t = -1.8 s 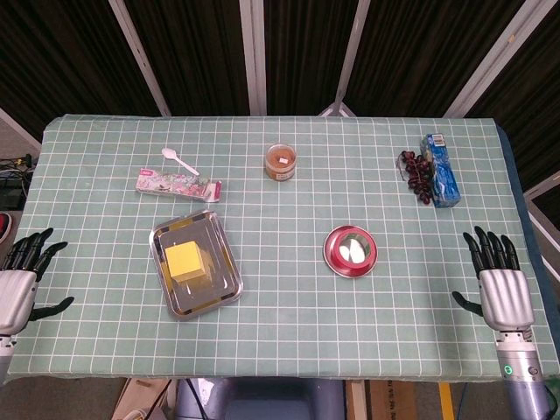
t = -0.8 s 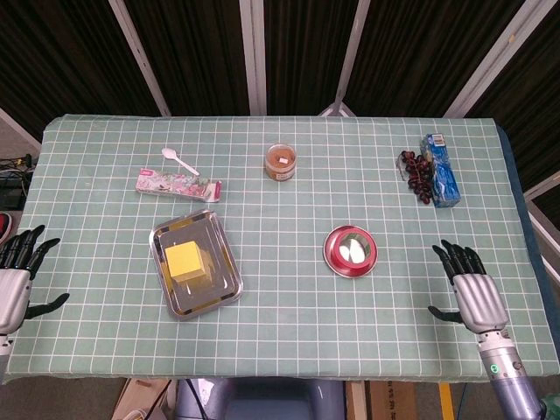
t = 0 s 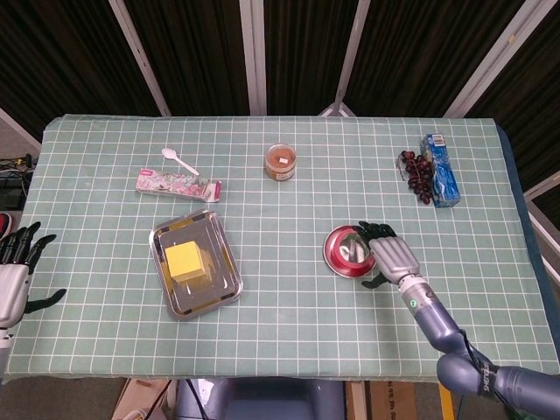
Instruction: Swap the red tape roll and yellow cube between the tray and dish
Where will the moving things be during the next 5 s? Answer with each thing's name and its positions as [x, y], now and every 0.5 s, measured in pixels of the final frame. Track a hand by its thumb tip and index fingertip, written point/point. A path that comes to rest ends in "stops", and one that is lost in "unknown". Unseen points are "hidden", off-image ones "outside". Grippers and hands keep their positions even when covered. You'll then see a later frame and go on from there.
red tape roll: [352, 249] [352, 249] [350, 245] [327, 250] [302, 268] [290, 282] stops
left robot hand: [66, 291]/[55, 236] [61, 289]/[49, 235] [59, 287]/[46, 233] [59, 287]/[45, 232] [57, 286]/[43, 231] [58, 286]/[43, 232] [67, 283]/[54, 228] [115, 274]/[117, 220] [165, 281]/[183, 230] [178, 288]/[201, 239] [183, 284]/[203, 248]
right robot hand: [362, 283]/[353, 228] [356, 278]/[347, 228] [353, 269]/[343, 223] [331, 273]/[319, 226] [307, 291]/[293, 244] [297, 305]/[279, 254] [331, 296]/[316, 238] [409, 307]/[411, 244] [439, 315]/[449, 251] stops

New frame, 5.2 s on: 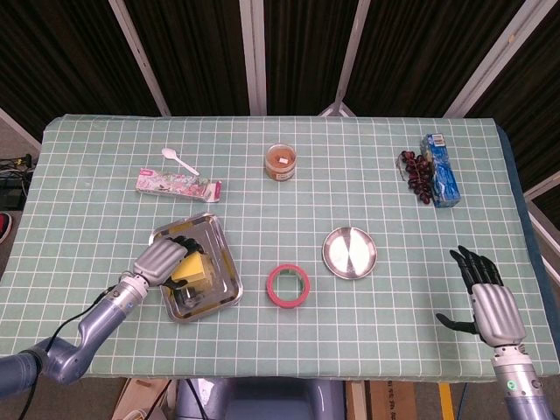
yellow cube: [187, 268] [188, 255] [233, 227] [260, 230] [265, 231] stops
left robot hand: [185, 282]/[203, 252] [188, 270]/[202, 240] [233, 243]/[248, 213] [260, 249]/[276, 221] [274, 249]/[293, 213] [278, 278]/[303, 239] [278, 304]/[307, 266] [278, 313]/[307, 276] [281, 315]/[310, 279] stops
right robot hand: [437, 315]/[451, 251] [437, 313]/[451, 250] [444, 310]/[461, 247] [448, 308]/[466, 246] [449, 310]/[466, 248] stops

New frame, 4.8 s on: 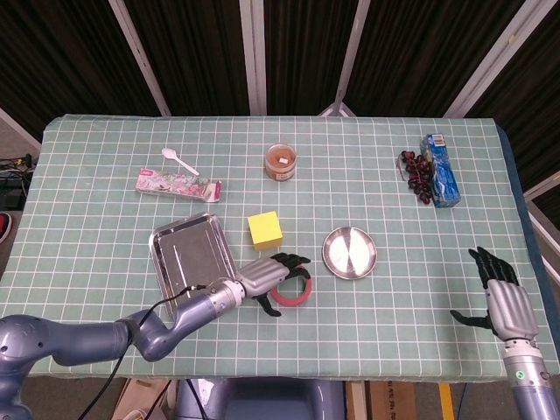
red tape roll: [291, 284] [291, 284] [291, 287] [289, 287] [274, 275] [216, 267] [179, 271] stops
left robot hand: [280, 315]/[310, 278] [283, 317]/[314, 279] [285, 316]/[315, 278] [285, 310]/[312, 274] [271, 298]/[297, 262] [215, 291]/[238, 253] [176, 294]/[197, 255] [166, 282]/[182, 236] [112, 285]/[115, 231] [75, 290]/[69, 236] [69, 286]/[61, 233]
right robot hand: [451, 312]/[469, 250] [451, 311]/[470, 250] [451, 311]/[470, 250] [450, 310]/[469, 250] [449, 310]/[468, 250] [446, 311]/[465, 251] [445, 312]/[463, 251] [441, 312]/[458, 252] [398, 299]/[402, 238] [319, 276]/[309, 216] [270, 256]/[256, 199]

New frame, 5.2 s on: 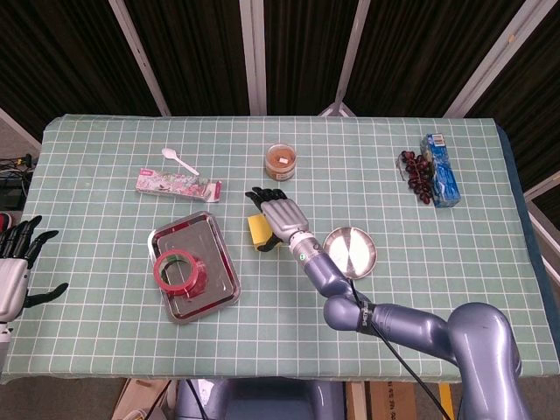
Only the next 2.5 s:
yellow cube: [265, 231] [265, 231] [274, 228] [317, 220] [356, 248] [351, 248]
right robot hand: [259, 249]/[246, 193] [264, 250]/[252, 201] [273, 244]/[267, 208] [315, 237]/[311, 201] [356, 267]/[351, 227] [358, 269]/[352, 220]

